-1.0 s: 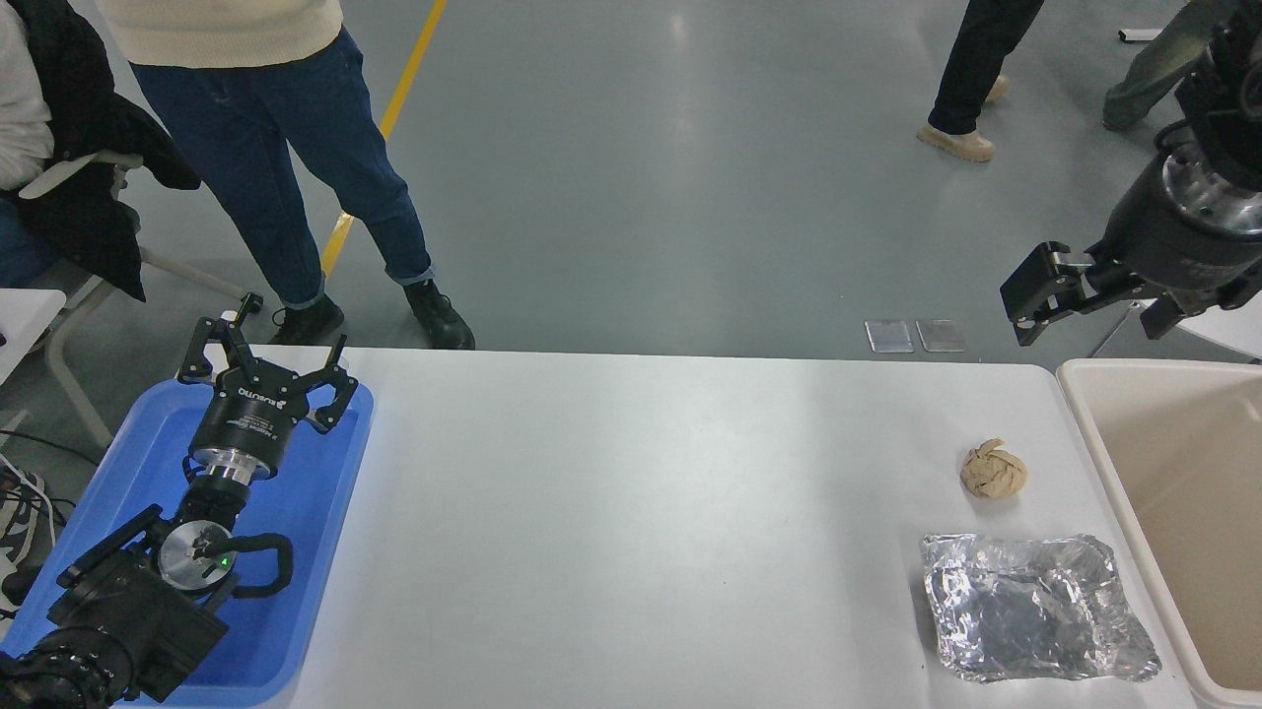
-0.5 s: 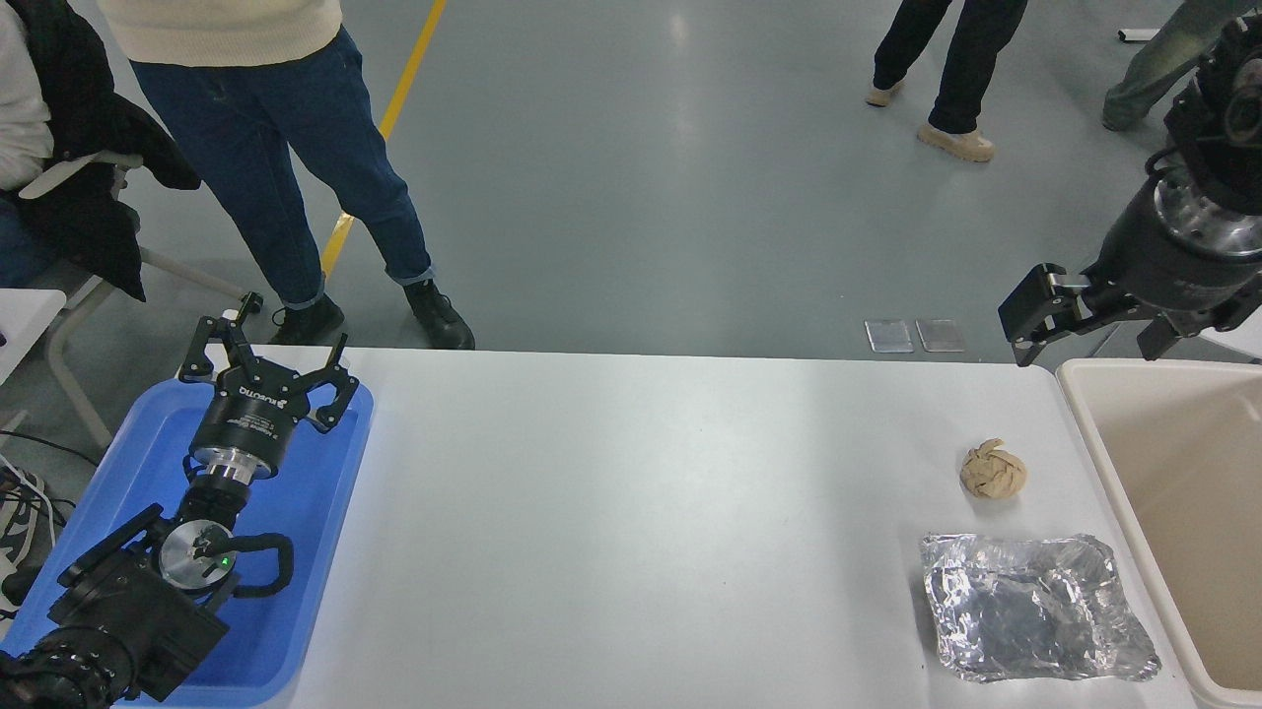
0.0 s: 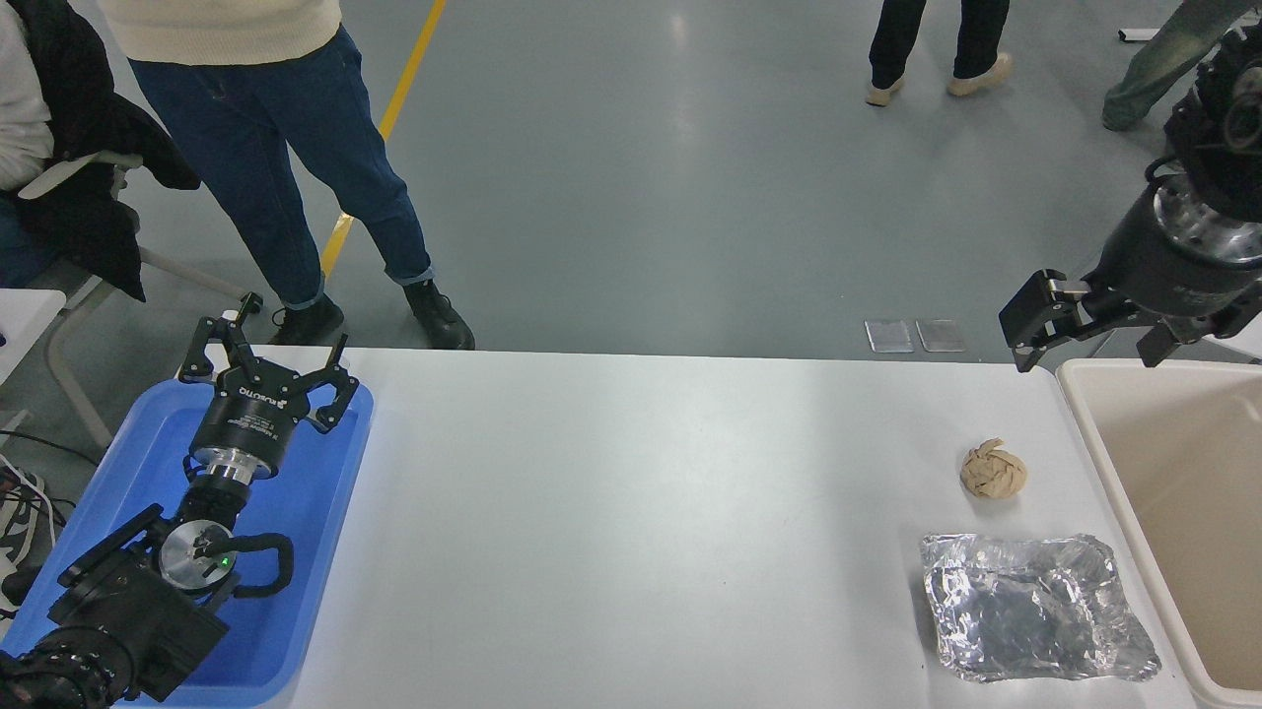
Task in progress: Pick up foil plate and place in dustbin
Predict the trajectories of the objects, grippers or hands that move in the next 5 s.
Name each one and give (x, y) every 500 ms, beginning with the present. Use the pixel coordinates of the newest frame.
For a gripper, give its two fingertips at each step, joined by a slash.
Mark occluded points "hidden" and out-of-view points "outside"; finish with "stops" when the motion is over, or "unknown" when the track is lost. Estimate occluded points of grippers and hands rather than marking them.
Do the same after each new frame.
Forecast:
crumpled aluminium foil tray: (1033, 607) (1033, 607) (1033, 607) (1033, 607) (1033, 607) (1033, 607) (1033, 607) (1041, 608) (1027, 575) (1016, 573) (1015, 476)
robot's right gripper: (1033, 364)/(1152, 358) (1052, 373)/(1172, 372) (1088, 406)/(1212, 413) (1116, 466)/(1232, 475) (1107, 535)/(1203, 523) (1104, 584)/(1198, 577) (1102, 605)/(1188, 608) (1142, 625)/(1142, 625) (1120, 626)/(1120, 626) (1116, 612)/(1116, 612) (1094, 496)/(1094, 496)

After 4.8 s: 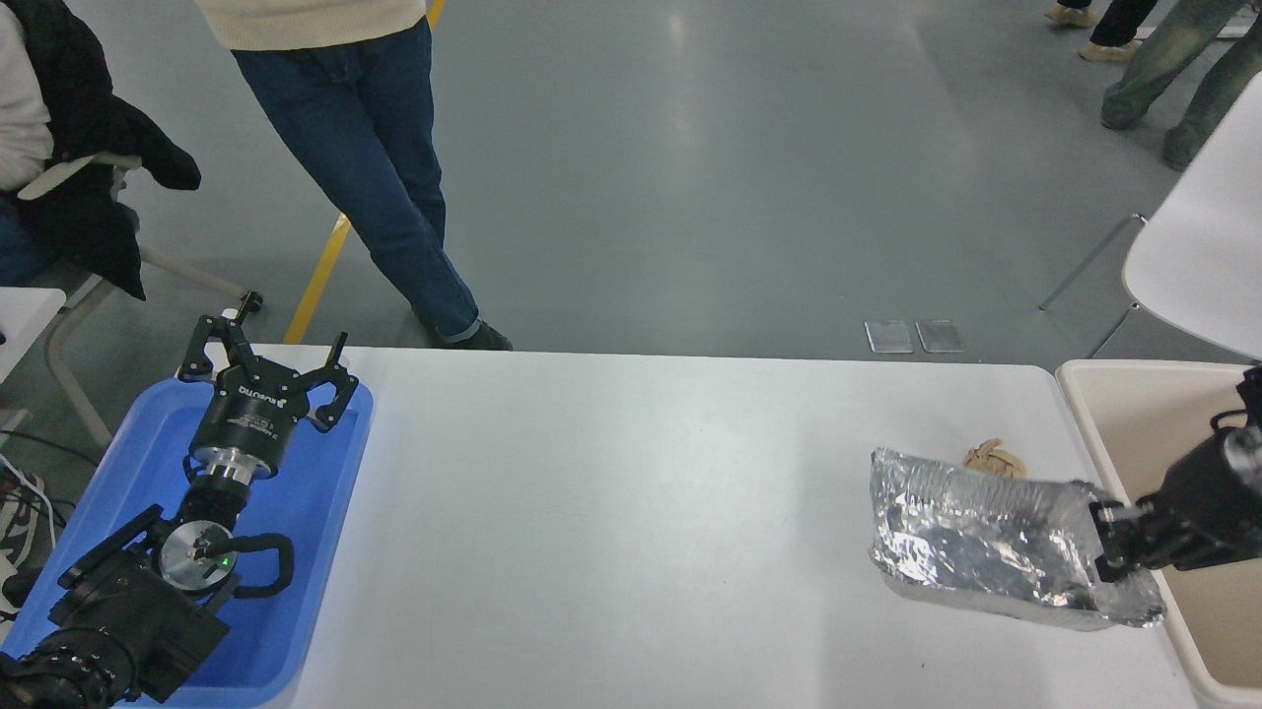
crumpled aluminium foil tray: (1006, 540) (1027, 386) (1081, 288) (1189, 328) (1260, 429) (1260, 470) (1260, 467) (1249, 504) (1230, 551) hidden hidden
robot's right gripper: (1112, 573)/(1112, 573) (1120, 387)/(1120, 387) (1189, 321)/(1189, 321) outside outside outside outside outside outside outside (1224, 447)/outside

